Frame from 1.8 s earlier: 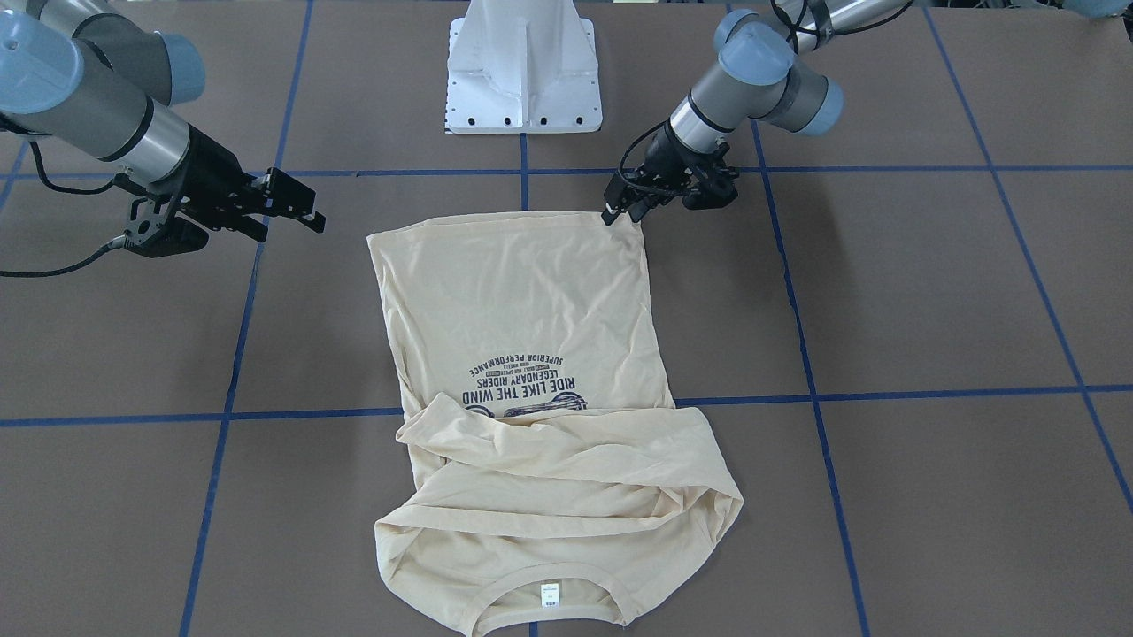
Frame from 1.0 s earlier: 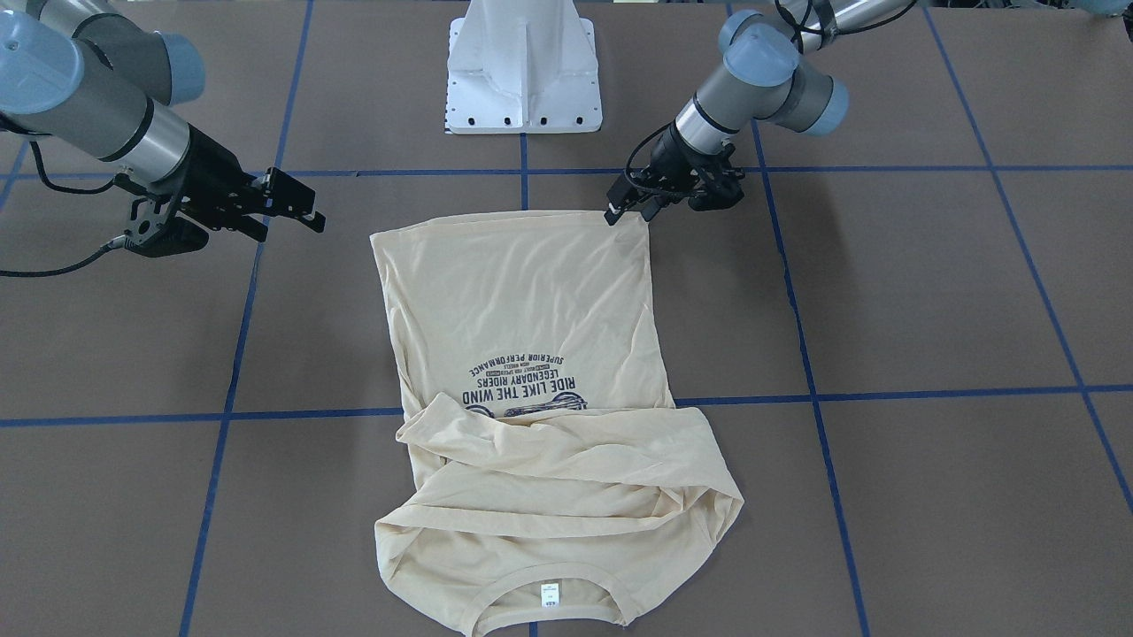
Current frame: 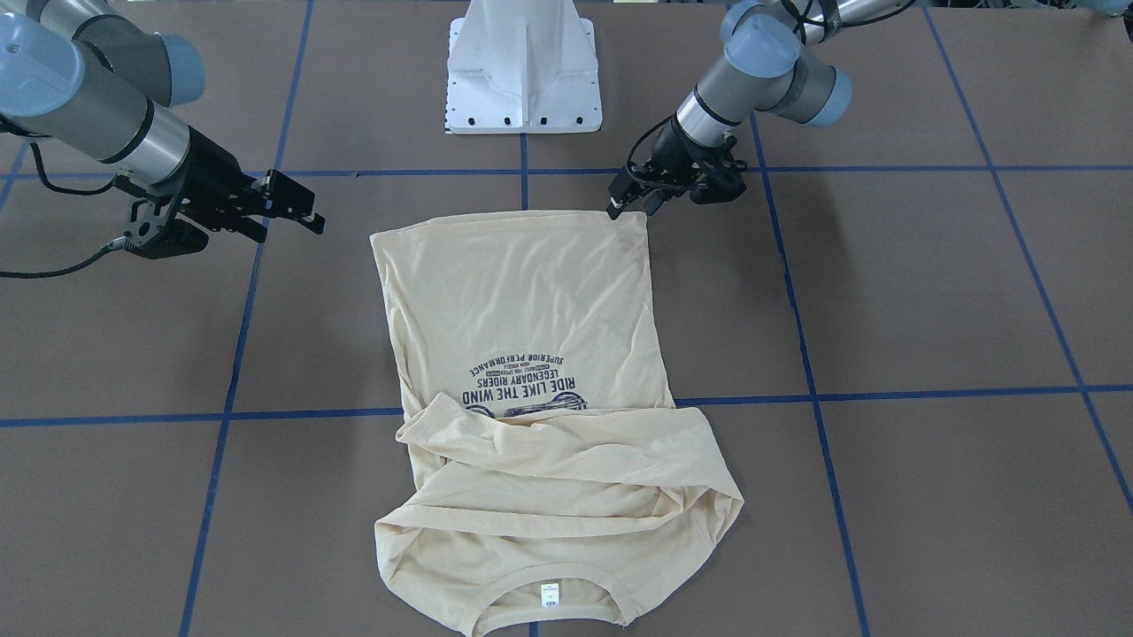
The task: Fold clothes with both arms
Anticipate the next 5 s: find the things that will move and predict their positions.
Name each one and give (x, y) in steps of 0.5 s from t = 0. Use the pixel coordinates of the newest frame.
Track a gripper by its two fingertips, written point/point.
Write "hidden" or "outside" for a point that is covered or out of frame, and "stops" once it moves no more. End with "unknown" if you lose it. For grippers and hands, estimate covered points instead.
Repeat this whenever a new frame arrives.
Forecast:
robot's left gripper: (644, 215)/(610, 219) (646, 216)/(611, 220) (647, 216)/(612, 220) (642, 216)/(610, 221) (639, 216)/(610, 220) (629, 218)/(615, 220) (619, 216)/(618, 216) (611, 204)/(610, 204) stops
robot's right gripper: (322, 229)/(269, 238) (323, 229)/(270, 238) (322, 229)/(270, 238) (322, 229)/(269, 238) (322, 229)/(270, 238) (323, 228)/(270, 237) (322, 228)/(269, 237) (344, 225)/(292, 231) (389, 215)/(336, 222) (408, 207)/(356, 215) (410, 219)/(357, 224)

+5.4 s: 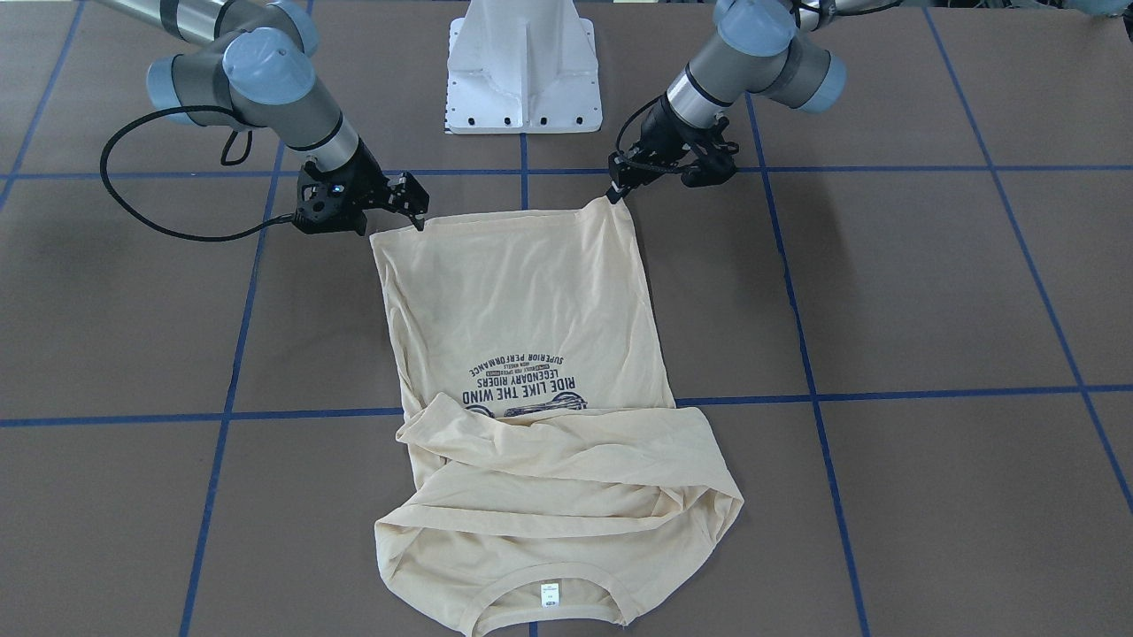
cream printed T-shirt: (540, 418) (540, 418) (540, 418) (540, 418) (540, 418) (540, 418) (540, 418) (540, 418) (541, 418) (542, 418) (525, 393)
robot's right gripper: (421, 228)/(368, 233) (422, 234)/(368, 238) (420, 237)/(367, 240) (414, 240)/(376, 242) (411, 242)/(377, 244) (410, 242)/(372, 244) (410, 243)/(371, 244) (408, 243)/(372, 244) (399, 244)/(384, 245) (393, 242)/(392, 242) (387, 221)/(386, 221)

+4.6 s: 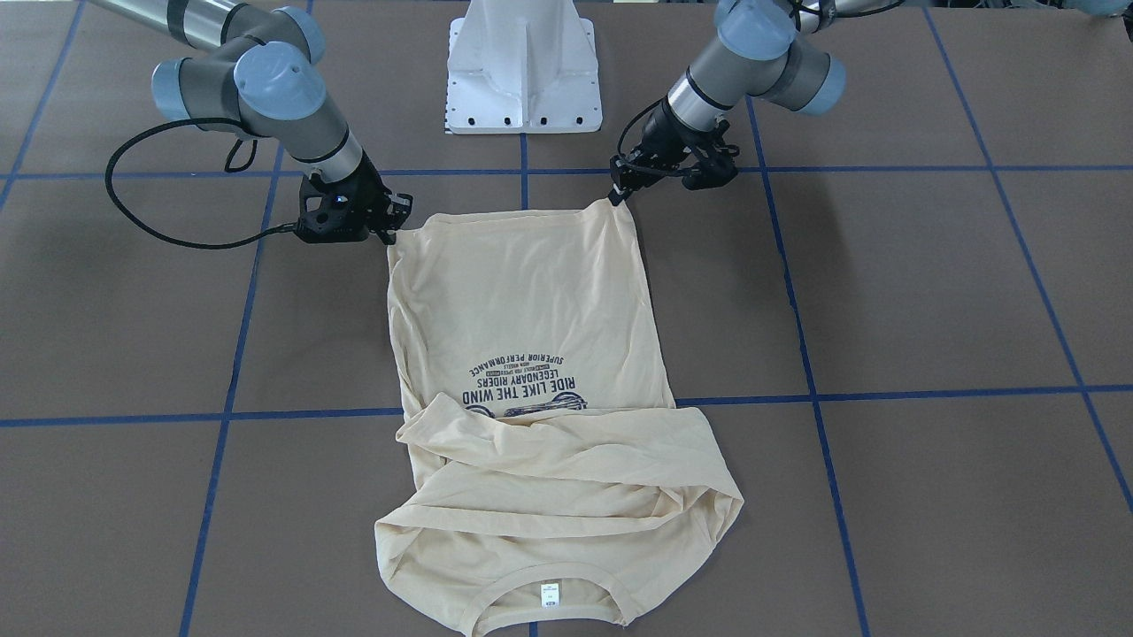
cream printed T-shirt: (542, 418) (523, 390) (505, 362) (495, 326) (493, 283) (493, 257) (496, 272) (499, 287) (502, 302) (504, 320) (505, 325)
robot's left gripper: (613, 205)/(612, 205) (616, 204)/(615, 204) (615, 191)/(614, 191) (601, 142)/(600, 142) (593, 89)/(592, 89) (593, 58)/(592, 58) (599, 62)/(598, 62) (614, 106)/(613, 106) (626, 175)/(625, 175) (648, 234)/(647, 234) (650, 244)/(649, 244)
robot's right gripper: (393, 241)/(392, 241) (384, 217)/(384, 217) (348, 187)/(348, 187) (312, 154)/(311, 154) (313, 121)/(313, 121) (326, 94)/(326, 94) (337, 117)/(337, 117) (322, 165)/(322, 165) (314, 227)/(314, 227) (310, 280)/(310, 280) (293, 300)/(292, 300)

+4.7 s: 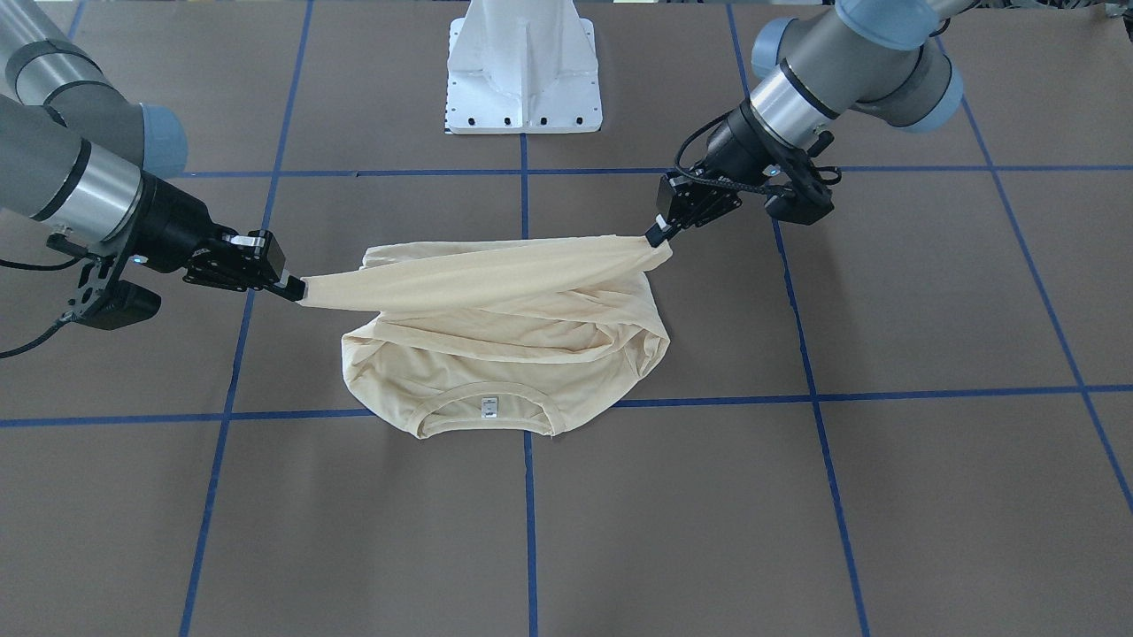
robot's left gripper: (651, 246)/(650, 245) (652, 230)/(651, 229) (670, 178)/(669, 178) (660, 210)/(659, 210) (649, 278)/(647, 278) (650, 308)/(649, 308) (646, 334)/(645, 334) (635, 362)/(634, 362) (647, 385)/(645, 385) (659, 397)/(658, 397) (670, 392)/(645, 400)
robot's right gripper: (301, 295)/(301, 295) (292, 294)/(292, 294) (297, 261)/(297, 261) (294, 274)/(294, 274) (295, 312)/(295, 312) (312, 346)/(311, 347) (322, 368)/(322, 368) (330, 384)/(330, 384) (337, 398)/(337, 398) (337, 406)/(336, 406) (350, 414)/(330, 412)

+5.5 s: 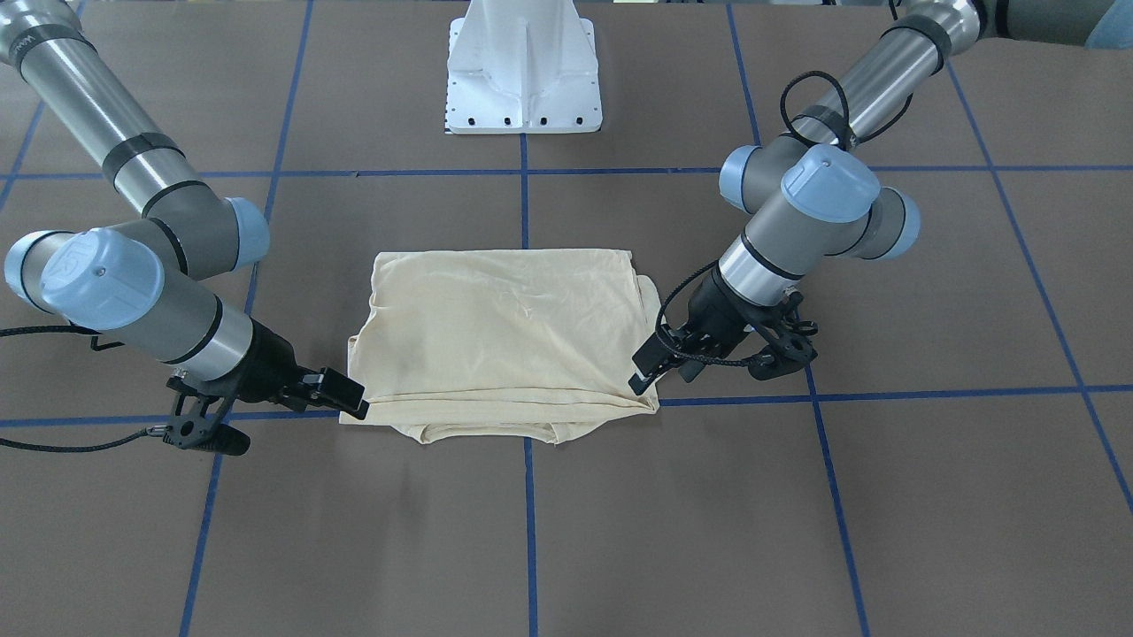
cream printed T-shirt: (503, 343) (503, 343) (503, 343) (503, 343) (503, 343) (498, 335) (492, 326) (486, 304) (479, 276) (473, 253) (473, 253)
robot's left gripper: (682, 381)/(635, 392) (676, 372)/(628, 380) (675, 368)/(627, 375) (677, 367)/(630, 374) (678, 367)/(631, 374) (679, 367)/(632, 375) (678, 366)/(631, 373) (676, 364)/(629, 370) (682, 363)/(636, 370) (679, 356)/(632, 361) (652, 322)/(605, 323)
robot's right gripper: (365, 413)/(310, 407) (385, 390)/(330, 386) (395, 368)/(342, 366) (399, 365)/(350, 363) (384, 367)/(372, 367) (378, 365)/(375, 365) (363, 323)/(361, 323) (375, 239)/(373, 239) (401, 175)/(399, 176) (411, 152)/(397, 157) (405, 199)/(357, 213)

